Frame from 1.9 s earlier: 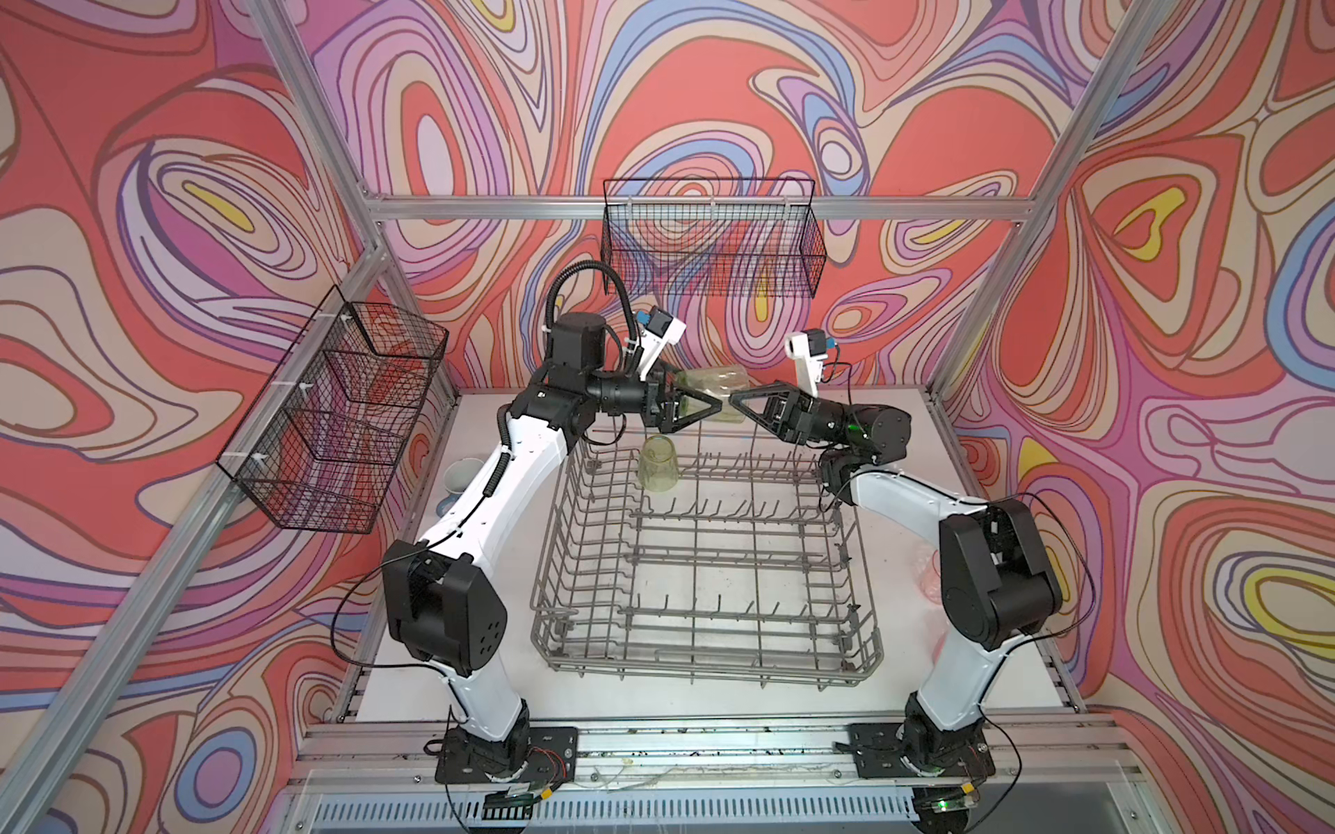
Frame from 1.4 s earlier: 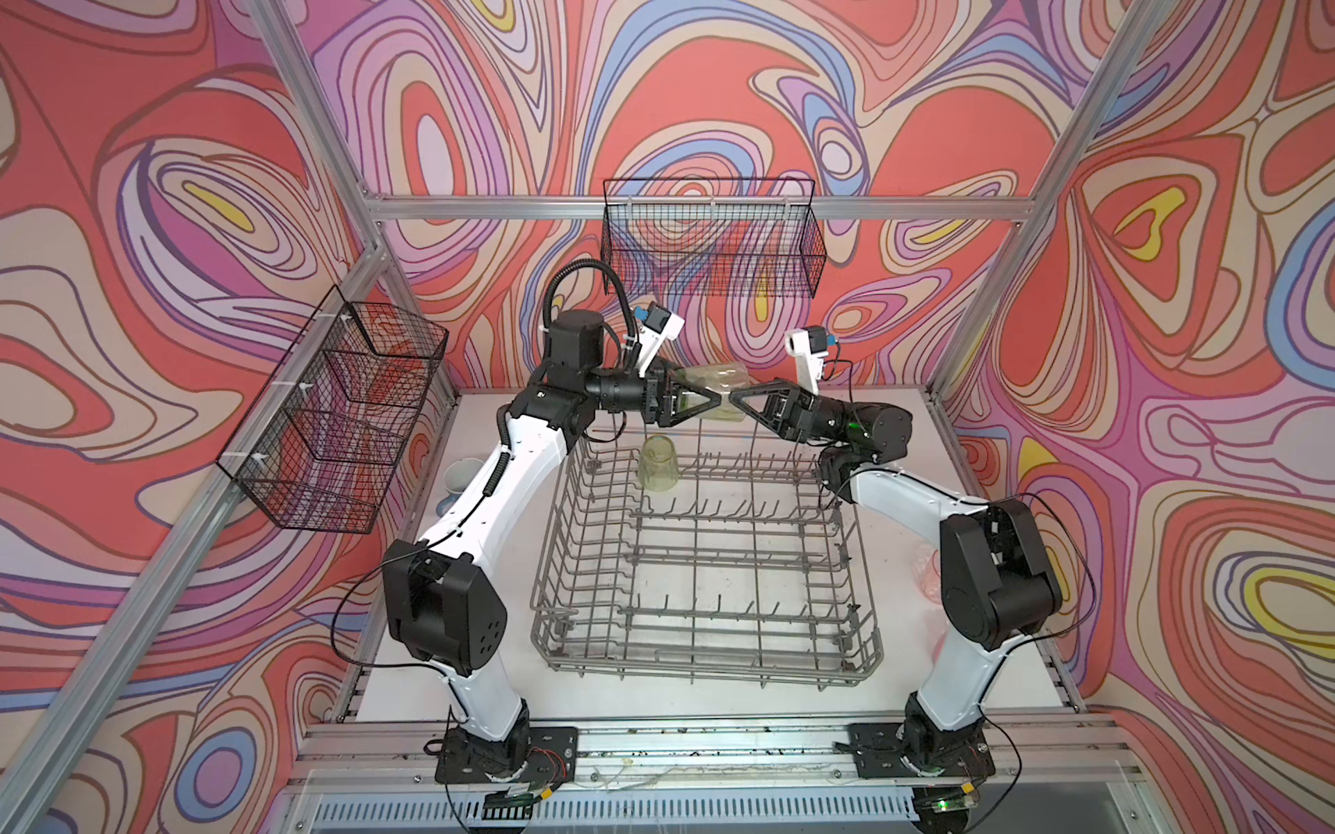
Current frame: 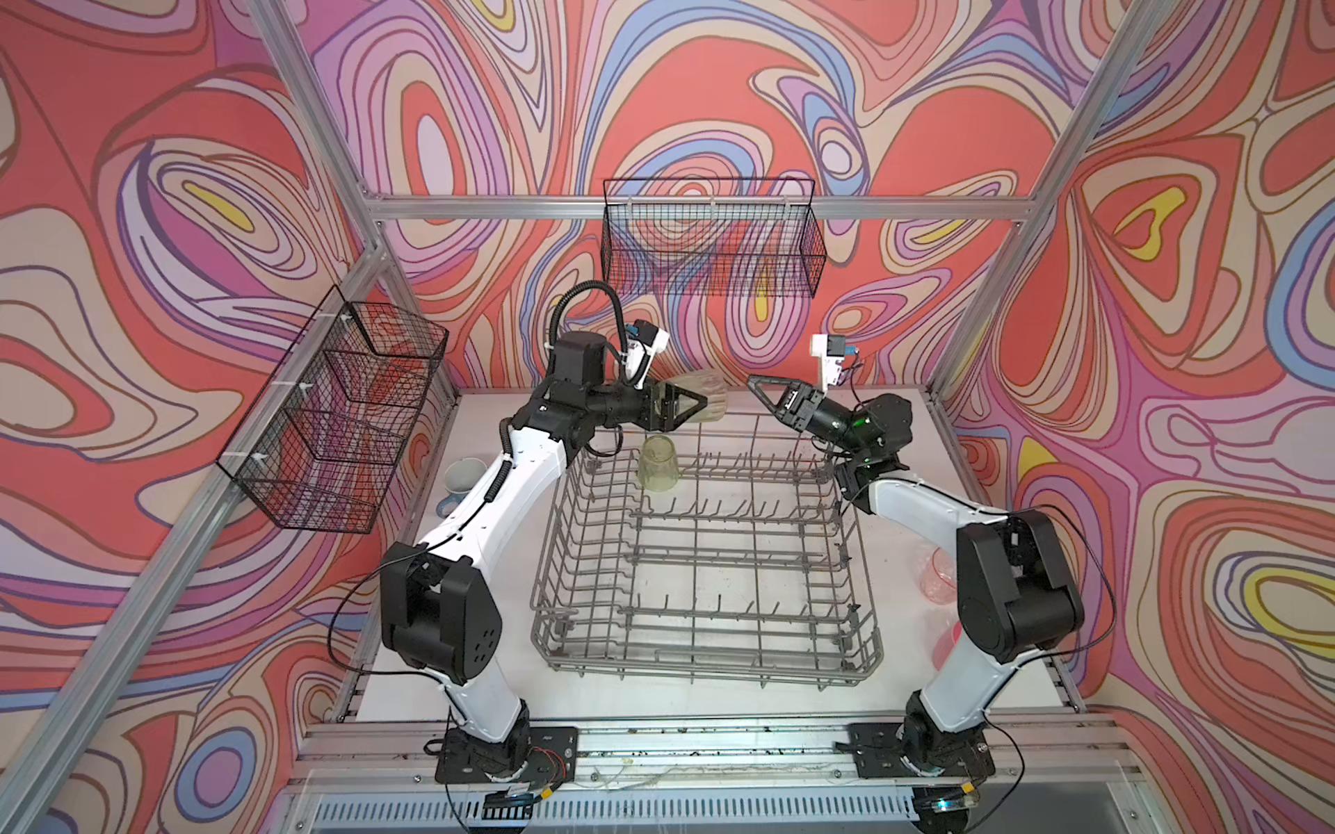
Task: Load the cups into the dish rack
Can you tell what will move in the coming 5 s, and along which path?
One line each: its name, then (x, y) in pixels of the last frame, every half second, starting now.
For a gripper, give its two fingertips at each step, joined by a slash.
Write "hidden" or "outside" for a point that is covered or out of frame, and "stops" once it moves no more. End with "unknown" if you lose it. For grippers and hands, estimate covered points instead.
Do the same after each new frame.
translucent green cup: (701, 394) (694, 418) (683, 447) (667, 480) (661, 496) stops
robot's left gripper: (679, 390)/(704, 401) (666, 405)/(696, 414) (664, 434)/(698, 449) (638, 458)/(673, 478) (636, 467)/(670, 488) (639, 473)/(672, 494) (641, 480)/(673, 501) (642, 485)/(673, 507) (633, 486)/(668, 511) (629, 475)/(670, 504) (636, 456)/(680, 484)
robot's right gripper: (750, 379)/(750, 378) (781, 371)/(789, 375) (801, 377)/(811, 383) stops

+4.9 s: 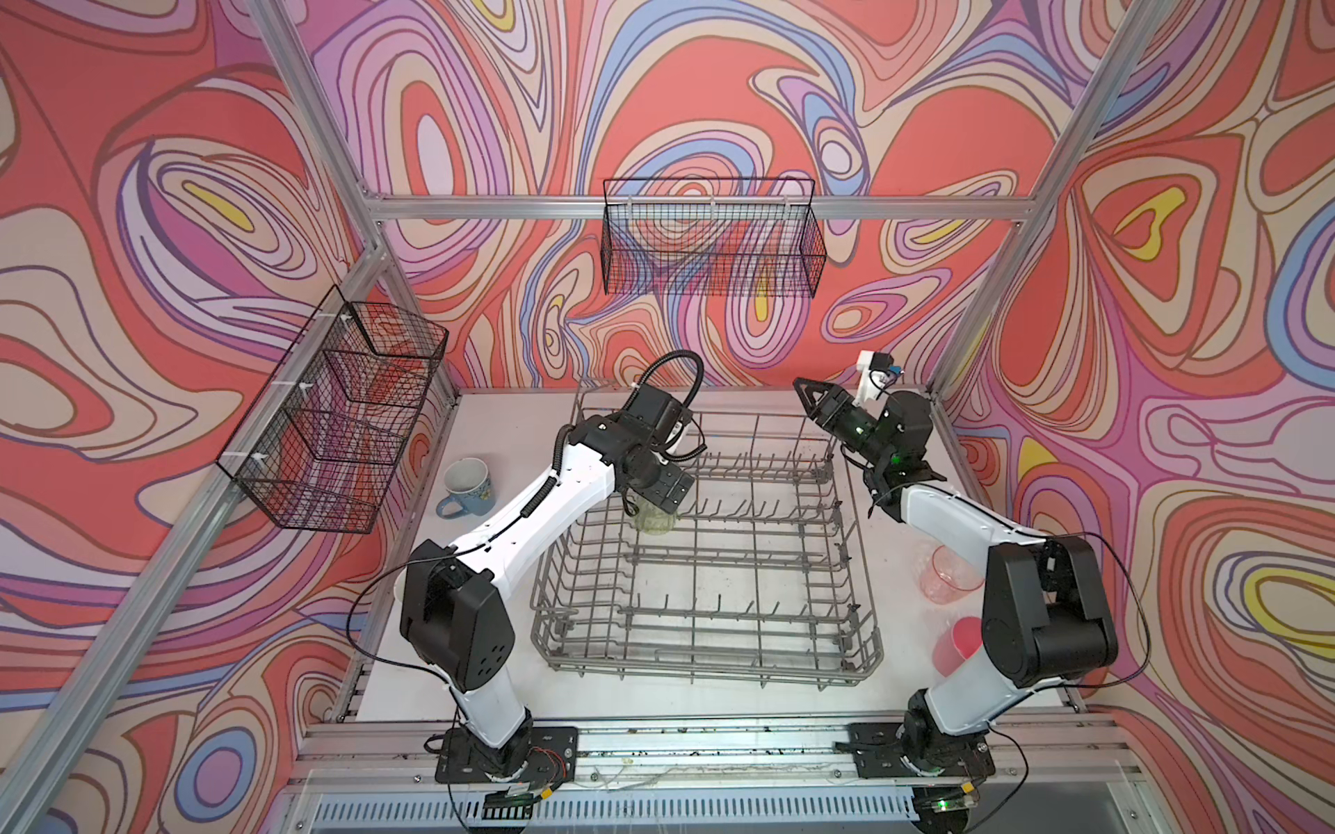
robot's left gripper: (634, 460)/(678, 489) (616, 421)/(666, 445) (540, 416)/(594, 426) (482, 444)/(533, 441) (469, 457)/(514, 452) (470, 461)/(504, 458) (478, 473)/(502, 471) (483, 476)/(496, 475) (491, 478)/(495, 478) (509, 475)/(512, 475) (519, 447)/(523, 447)
robot's right gripper: (797, 380)/(806, 387) (796, 381)/(806, 388) (770, 388)/(782, 393) (723, 405)/(737, 401) (712, 409)/(726, 401) stops

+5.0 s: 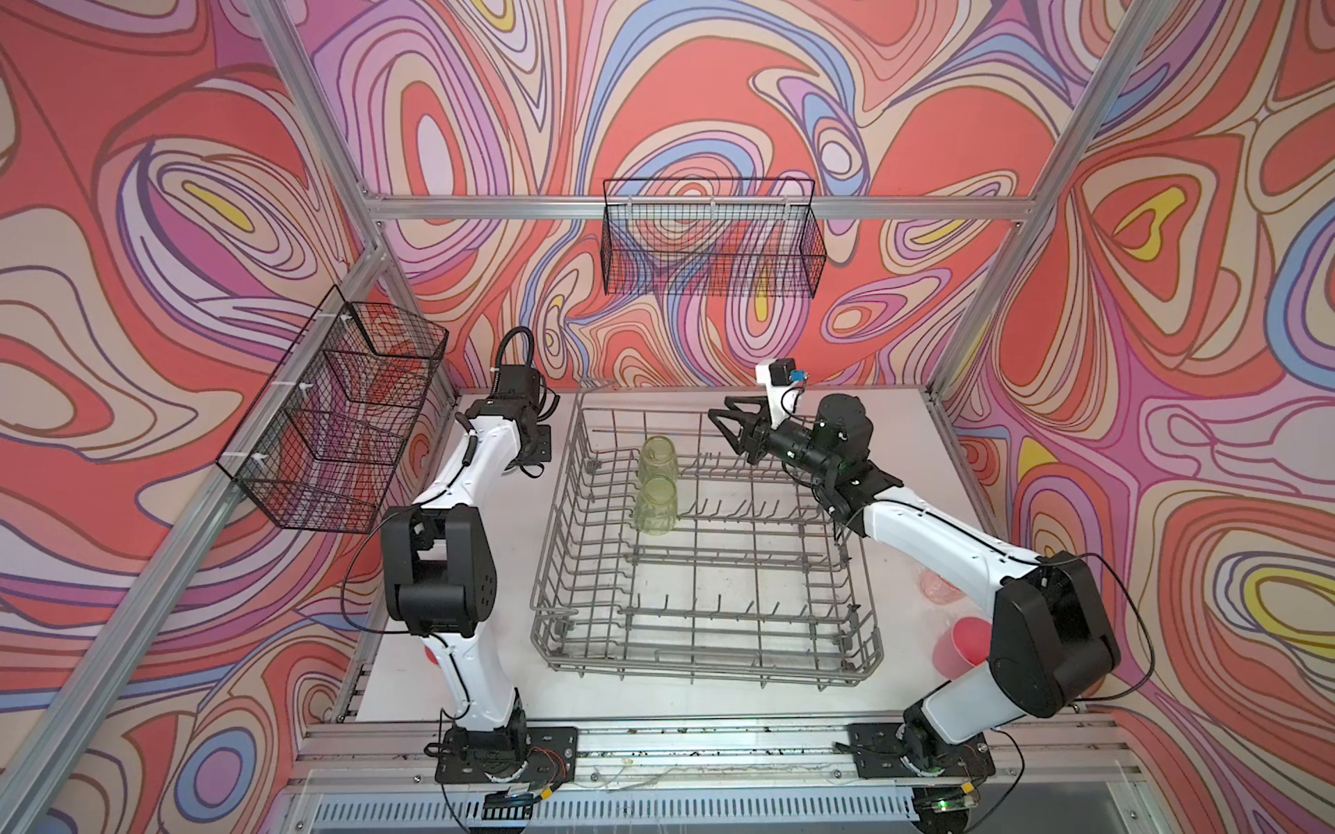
blue mug: hidden hidden (521, 380) (544, 354) (585, 342) (626, 330) (655, 326) (664, 332) (672, 340) (672, 348) (688, 346)
robot's left gripper: (519, 447)/(523, 447) (518, 408)/(522, 408) (526, 373)/(530, 372) (550, 342)/(553, 341) (577, 324)/(577, 322) (617, 316)/(617, 315) (647, 326)/(646, 325) (656, 332)/(656, 331) (660, 342)/(660, 341) (662, 349)/(662, 348) (662, 353)/(661, 347)
robot's right gripper: (709, 412)/(723, 402) (709, 412)/(723, 402) (709, 412)/(723, 402) (710, 410)/(724, 401) (712, 396)/(725, 392) (692, 376)/(701, 378) (681, 362)/(691, 365) (675, 347)/(684, 349) (676, 347)/(681, 347) (676, 358)/(678, 357) (689, 354)/(690, 354)

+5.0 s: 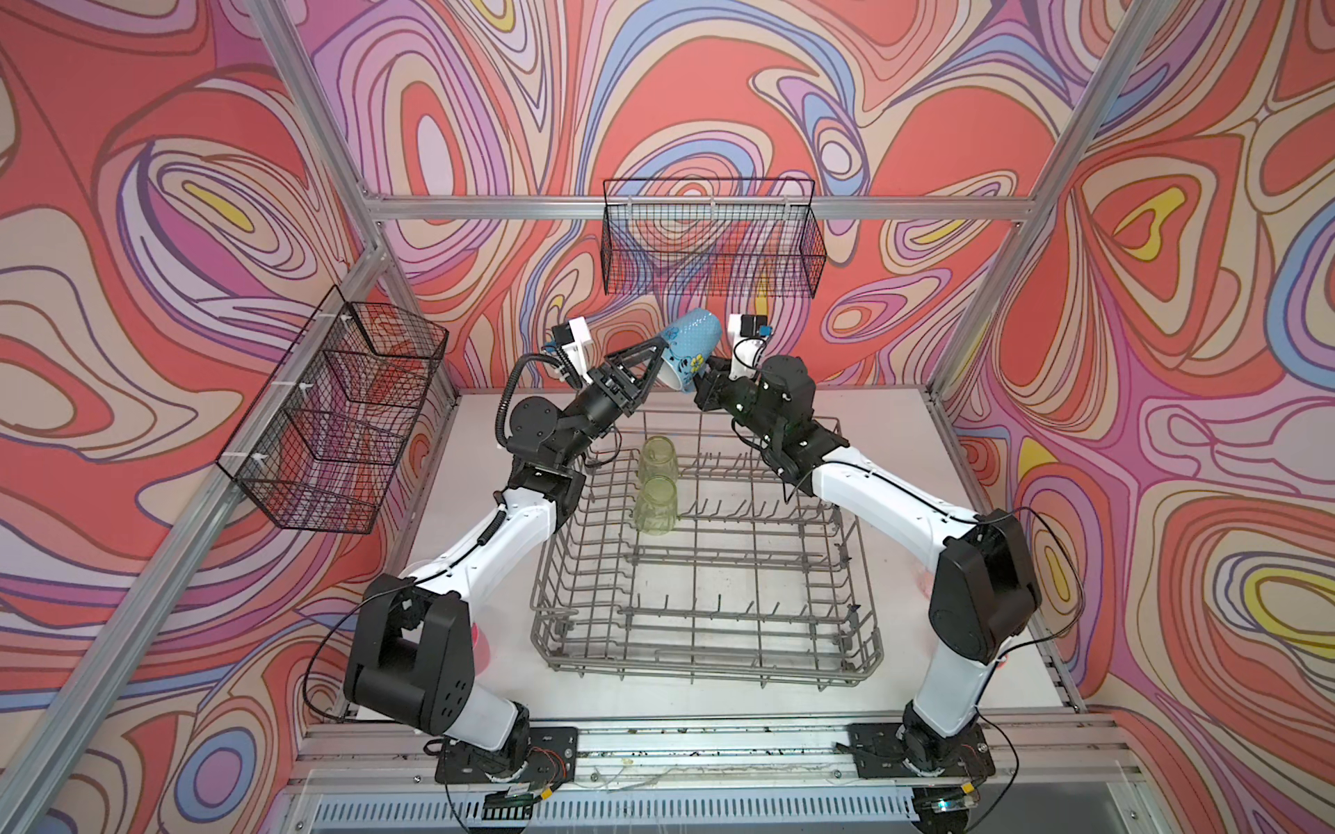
blue mug: (688, 346) (701, 342) (715, 376) (728, 415) (718, 437) (718, 442) (725, 438) (730, 436) (727, 442) stops
robot's left gripper: (662, 353)/(661, 347) (655, 370)/(660, 363) (602, 388)/(627, 374) (552, 424)/(598, 409) (540, 450)/(590, 439) (543, 449)/(591, 439) (545, 450)/(593, 440) (554, 452)/(600, 444) stops
robot's right gripper: (689, 354)/(690, 354) (711, 344)/(713, 343) (741, 375)/(743, 374) (762, 406)/(765, 405) (758, 426)/(760, 424) (746, 432)/(747, 431) (756, 423)/(758, 422) (766, 423)/(768, 422) (761, 429)/(763, 428) (757, 434)/(758, 433) (753, 444)/(755, 443)

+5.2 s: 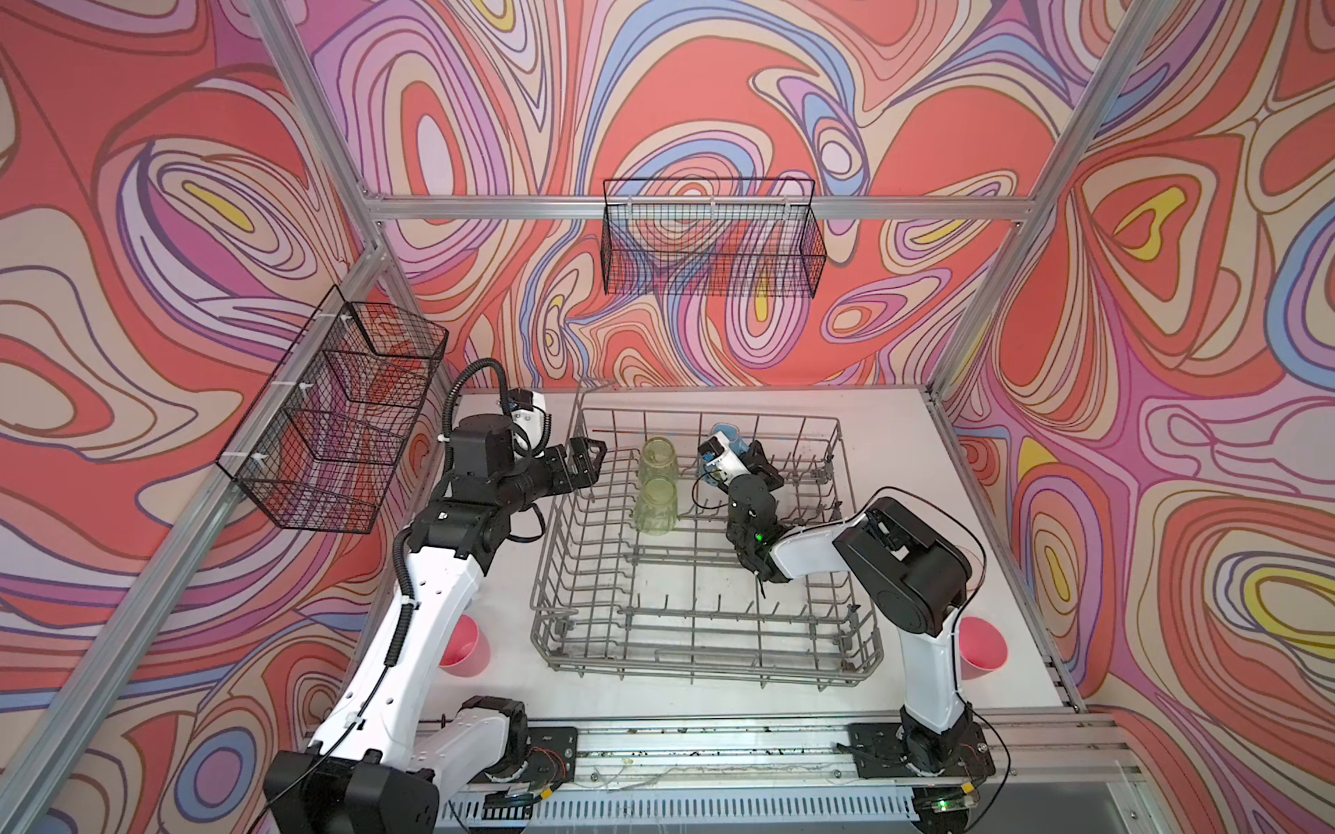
robot's right gripper: (753, 445)/(755, 444) (746, 451)/(754, 446) (736, 448)/(753, 437) (736, 450)/(758, 436) (749, 428)/(775, 416) (730, 411)/(744, 405) (722, 422)/(733, 417) (719, 429)/(727, 425) (715, 435)/(724, 430) (713, 439)/(724, 434) (715, 422)/(727, 417)

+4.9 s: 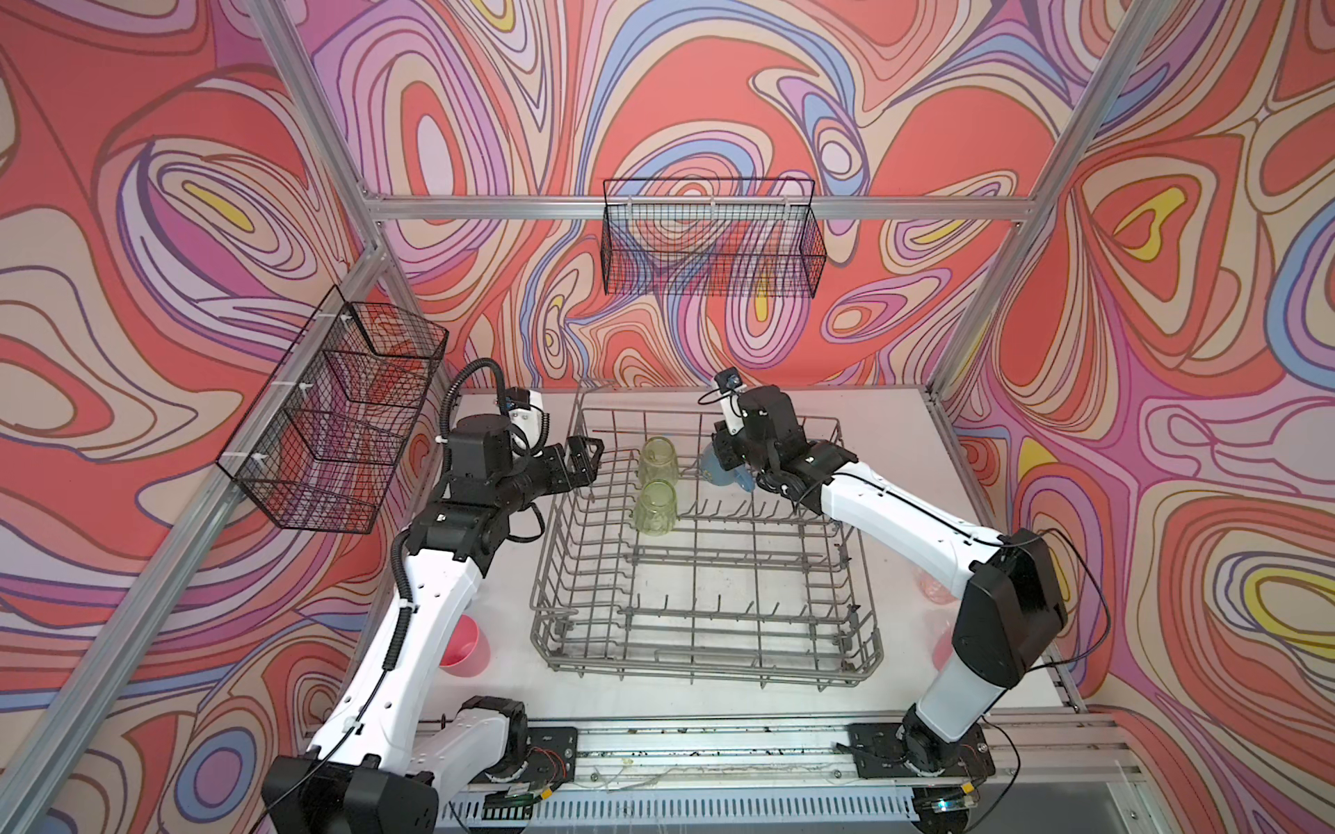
white mug with light blue handle: (428, 590) (428, 590) (428, 590) (428, 590) (428, 590) (428, 590) (428, 590) (432, 588) (436, 586) (443, 582) (459, 564)
robot's left gripper: (554, 450)/(599, 443) (537, 459)/(582, 448) (485, 494)/(538, 480) (441, 541)/(490, 528) (433, 571)/(474, 555) (433, 568)/(463, 554) (433, 573)/(457, 561) (440, 570)/(452, 563) (448, 565)/(452, 563) (466, 558)/(470, 557) (475, 549)/(479, 548)
robot's right gripper: (716, 426)/(728, 420) (723, 417)/(735, 413) (721, 437)/(735, 431) (695, 462)/(707, 453) (684, 481)/(694, 470) stops

